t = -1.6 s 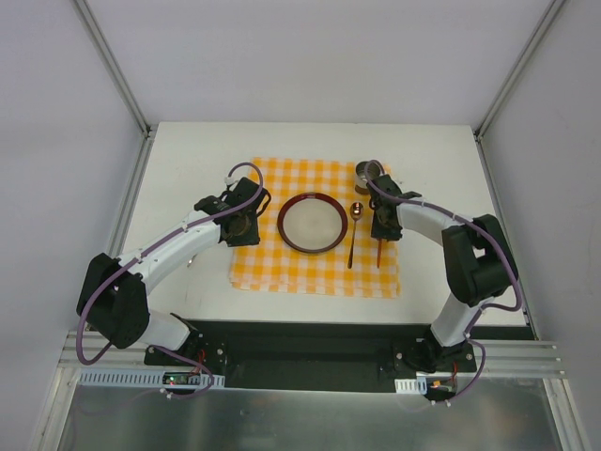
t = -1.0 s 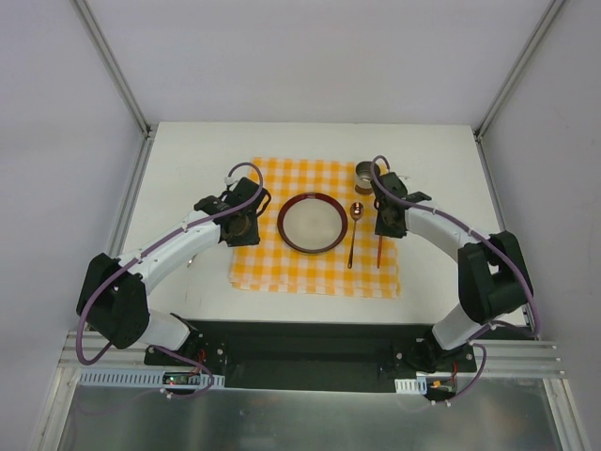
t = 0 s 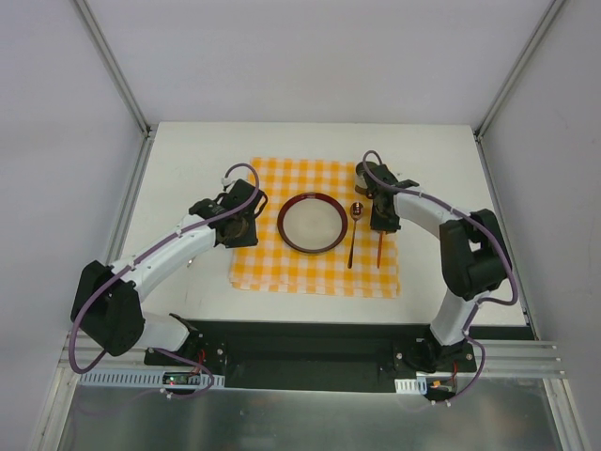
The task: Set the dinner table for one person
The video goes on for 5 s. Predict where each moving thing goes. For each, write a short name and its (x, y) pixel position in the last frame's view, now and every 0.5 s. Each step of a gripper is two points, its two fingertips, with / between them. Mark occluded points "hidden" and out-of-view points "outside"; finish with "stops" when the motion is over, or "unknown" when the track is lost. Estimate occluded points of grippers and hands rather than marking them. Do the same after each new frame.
robot's right gripper: (381, 231)/(386, 231) (382, 235)/(383, 235) (383, 234)/(383, 234) (378, 232)/(378, 232) (373, 236)/(377, 237) (376, 226)/(382, 227) (384, 239)/(384, 239) (384, 250)/(384, 250) (384, 251)/(384, 251) (387, 243)/(387, 243) (383, 243)/(395, 246)

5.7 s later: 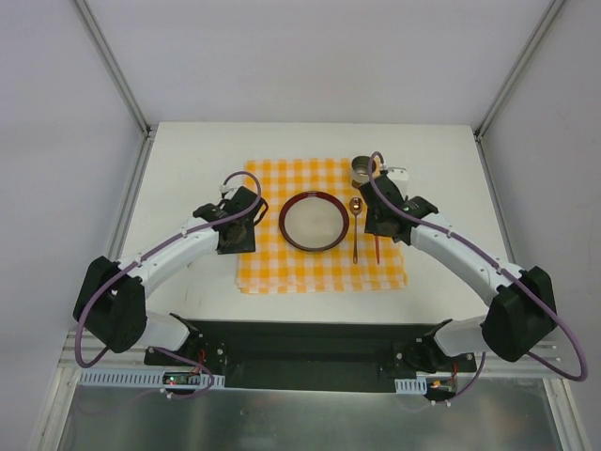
silver fork: (207, 240) (207, 240) (207, 240) (207, 240) (206, 239) (210, 237) (223, 230) (241, 221) (259, 223) (265, 229) (267, 231)
robot's left gripper: (232, 250)/(246, 249) (210, 246)/(223, 243) (202, 245)/(215, 242) (195, 238)/(207, 234) (201, 241)/(207, 239) (207, 240)/(208, 239) (226, 237)/(226, 237) (244, 221)/(244, 221) (261, 225)/(261, 225) (266, 230)/(267, 230) (267, 233)/(269, 233)

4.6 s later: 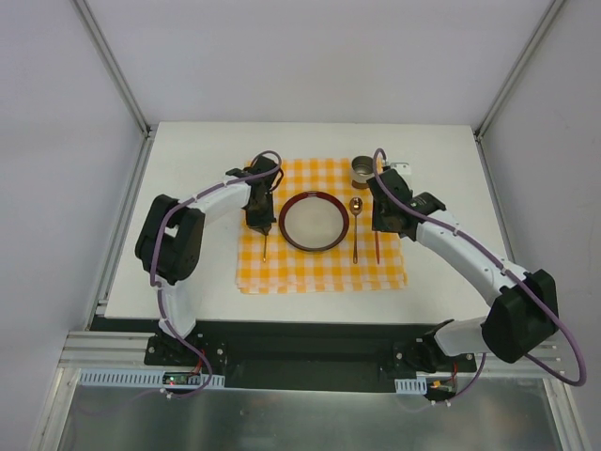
robot's left gripper: (267, 232)/(268, 232) (267, 234)/(269, 234) (267, 233)/(271, 233) (263, 231)/(268, 231) (272, 225)/(272, 225) (275, 218)/(276, 218) (275, 218)/(275, 218) (269, 215)/(269, 215) (267, 215)/(267, 215) (264, 216)/(265, 216) (259, 215)/(261, 215)

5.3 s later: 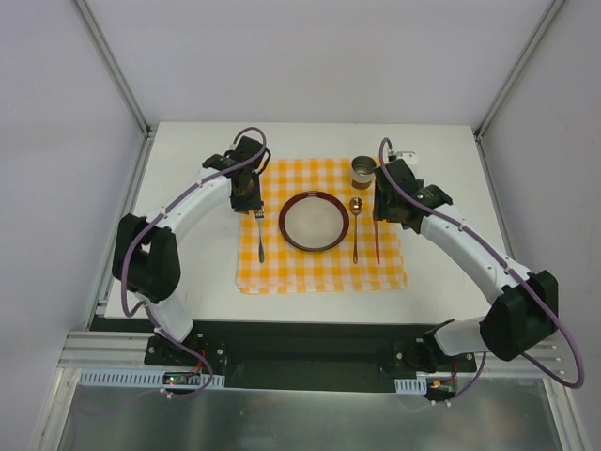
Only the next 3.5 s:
robot's left gripper: (251, 212)/(256, 211) (244, 250)/(245, 250) (242, 257)/(242, 257) (242, 250)/(242, 250) (225, 234)/(239, 233) (213, 236)/(236, 234) (202, 238)/(237, 233) (204, 237)/(238, 233)
robot's right gripper: (385, 212)/(407, 213) (400, 221)/(400, 221) (395, 239)/(395, 239) (401, 235)/(401, 235) (405, 211)/(427, 216) (403, 219)/(429, 224) (392, 228)/(426, 231) (388, 218)/(422, 221)

